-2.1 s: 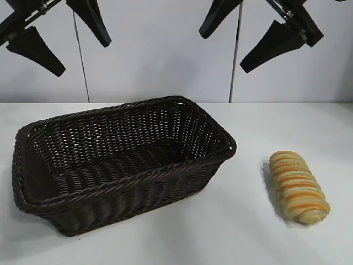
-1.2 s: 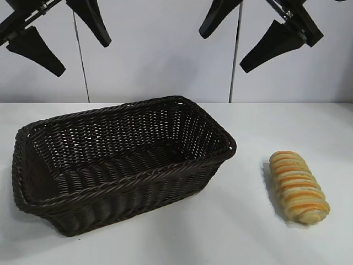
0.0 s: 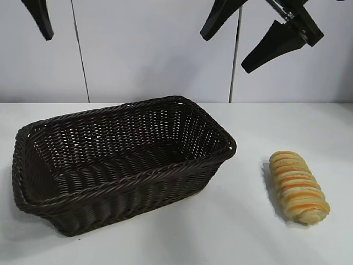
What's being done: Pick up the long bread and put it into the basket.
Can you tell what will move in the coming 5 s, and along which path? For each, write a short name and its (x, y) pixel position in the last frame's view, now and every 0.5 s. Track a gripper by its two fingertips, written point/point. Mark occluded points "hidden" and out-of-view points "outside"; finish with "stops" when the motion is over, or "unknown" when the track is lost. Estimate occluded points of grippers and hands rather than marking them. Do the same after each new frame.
dark wicker basket: (122, 165) (122, 165) (122, 165) (114, 143) (105, 122) (101, 121) (101, 146) (103, 152) stops
left gripper: (0, 55)/(49, 39) (0, 139)/(33, 129) (0, 170)/(52, 156) (2, 146)/(38, 136) (4, 122)/(23, 116) (11, 119)/(21, 116) (25, 145)/(34, 141) (26, 150)/(45, 144) (19, 146)/(58, 133) (6, 98)/(47, 83) outside

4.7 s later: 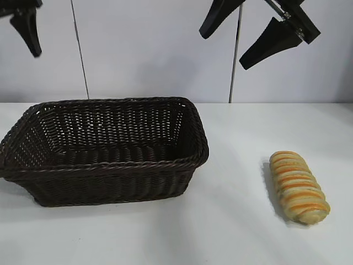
long striped bread: (299, 188) (299, 188) (299, 188) (299, 188) (299, 188) (299, 188) (299, 188) (299, 188) (299, 188) (299, 188) (302, 148)
right gripper: (202, 36)/(243, 66) (203, 36)/(243, 66) (210, 43)/(250, 69) (212, 46)/(253, 70) (212, 46)/(253, 70) (212, 46)/(253, 70) (220, 40)/(262, 61) (257, 34)/(303, 43) (297, 106)/(344, 101) (282, 159)/(327, 156) (281, 139)/(320, 137)

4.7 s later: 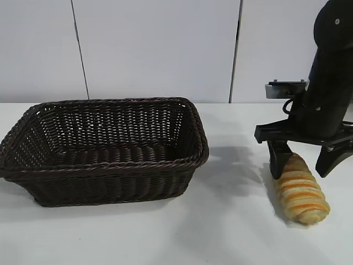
long striped bread: (299, 188) (304, 125) (310, 63) (263, 36) (173, 41) (129, 69) (130, 97) (130, 125) (130, 136) stops
right gripper: (276, 178)/(321, 176) (284, 118)/(319, 115) (292, 58)/(316, 55) (246, 33)/(265, 29) (157, 37)/(176, 32) (112, 62)/(134, 58) (109, 86)/(134, 83) (106, 111)/(134, 109) (96, 92)/(133, 90) (85, 58)/(132, 55) outside

